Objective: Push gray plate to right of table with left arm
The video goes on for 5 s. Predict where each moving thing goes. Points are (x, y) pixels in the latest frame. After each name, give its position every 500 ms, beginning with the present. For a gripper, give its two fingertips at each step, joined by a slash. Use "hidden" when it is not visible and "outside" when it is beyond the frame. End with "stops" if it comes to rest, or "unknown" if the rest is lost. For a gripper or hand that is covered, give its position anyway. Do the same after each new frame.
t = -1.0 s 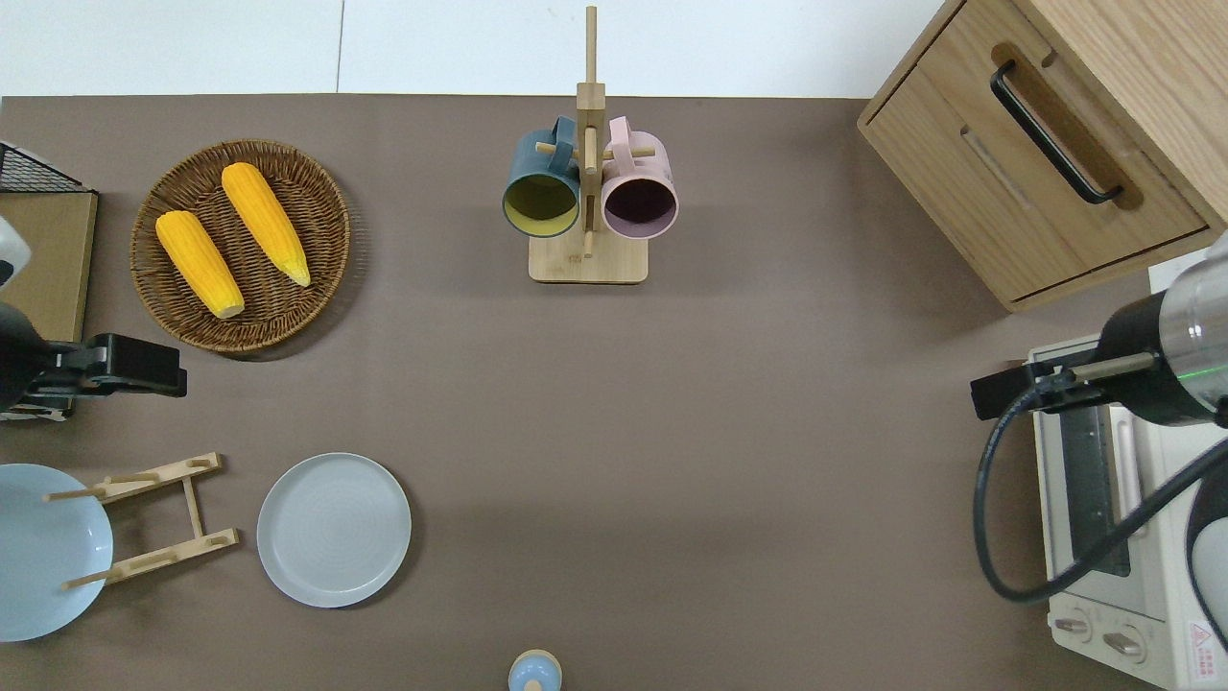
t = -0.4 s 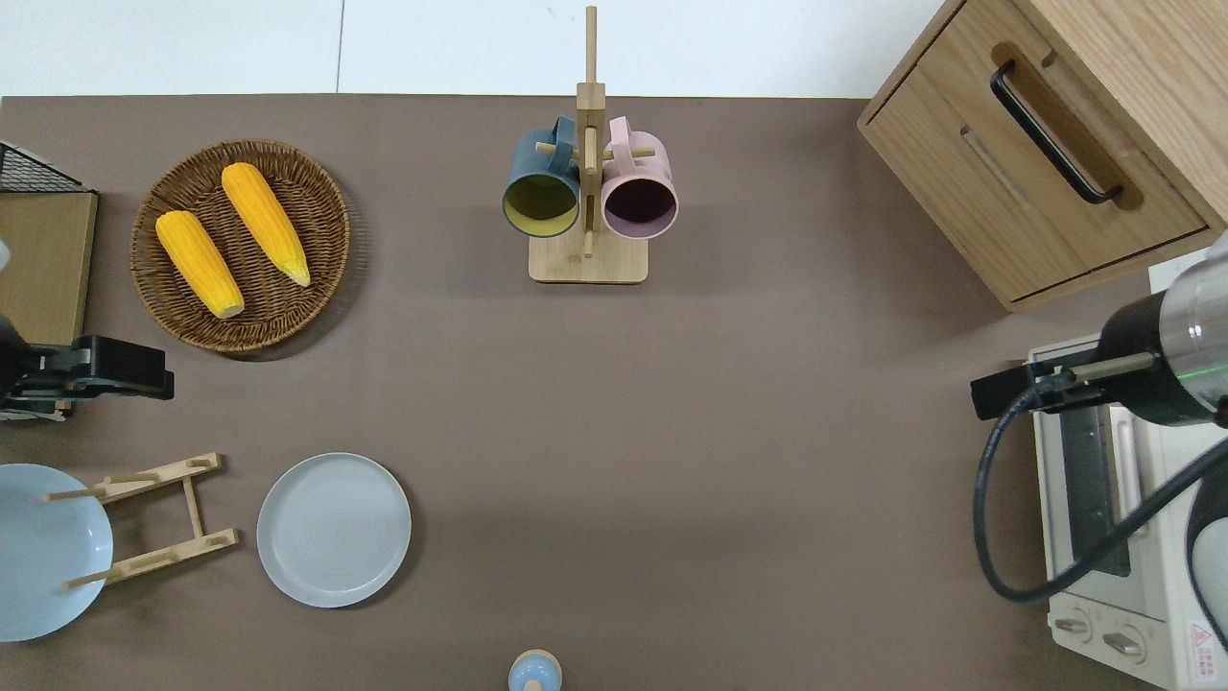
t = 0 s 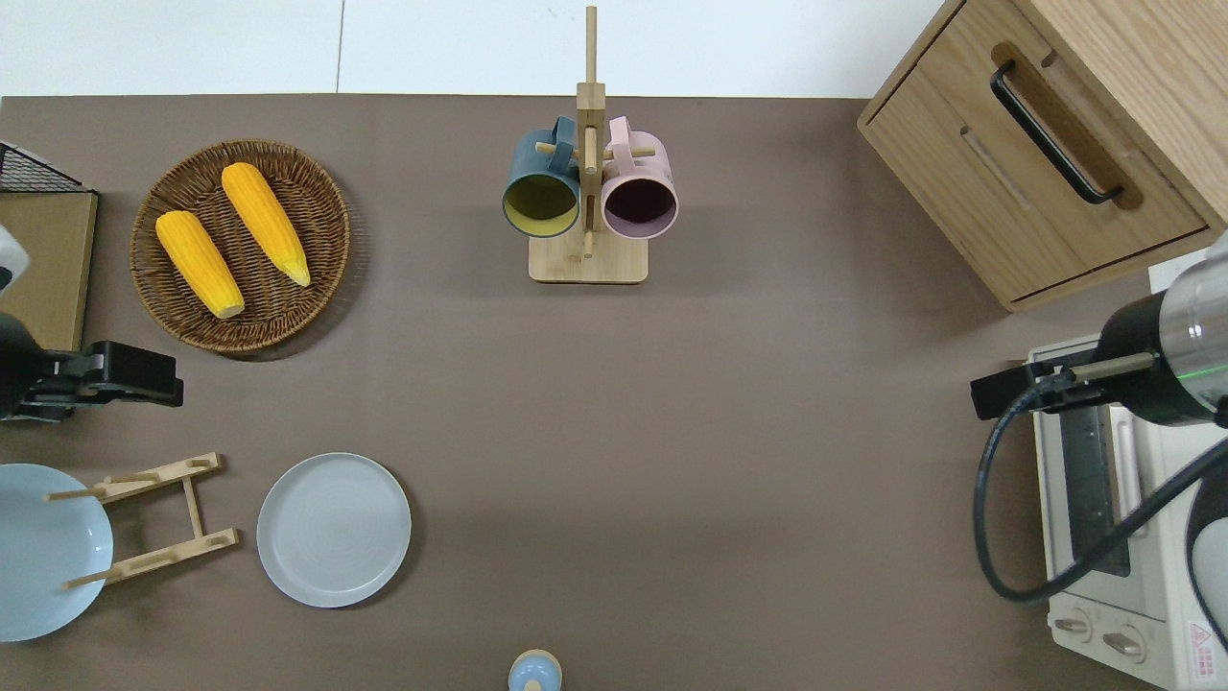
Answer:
gray plate: (334, 530) (334, 530) (334, 530) (334, 530) (334, 530) (337, 528) (342, 524) (354, 517) (416, 490) (505, 469) (640, 462)
left gripper: (182, 382)/(182, 401) (193, 392)/(193, 412) (267, 434)/(267, 455) (297, 476)/(297, 494) (311, 502)/(311, 519) (306, 507)/(306, 524) (295, 507)/(295, 524) (311, 502)/(311, 519) (379, 480)/(381, 497) (476, 464)/(481, 481) (620, 466)/(628, 481)

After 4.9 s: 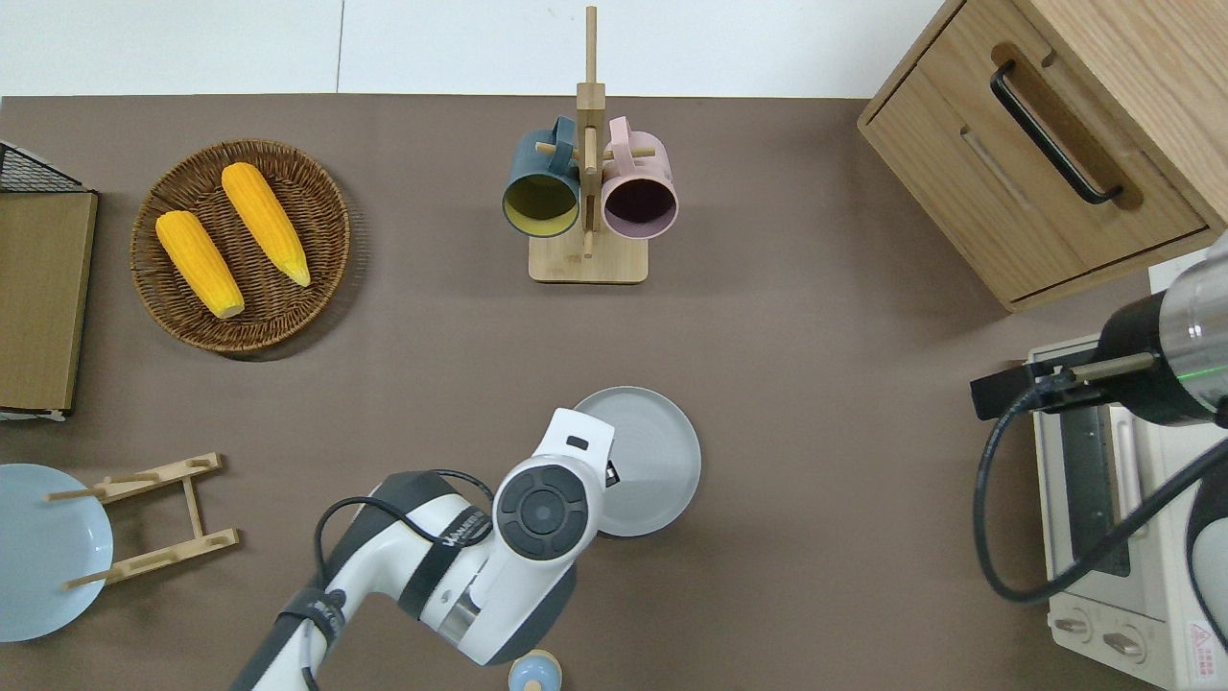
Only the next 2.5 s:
gray plate: (629, 461) (701, 466) (708, 464) stops
left gripper: (610, 464)/(618, 480) (682, 474)/(691, 487) (691, 472)/(700, 486) (620, 441)/(628, 458) (550, 410)/(556, 431) (493, 386)/(499, 409)

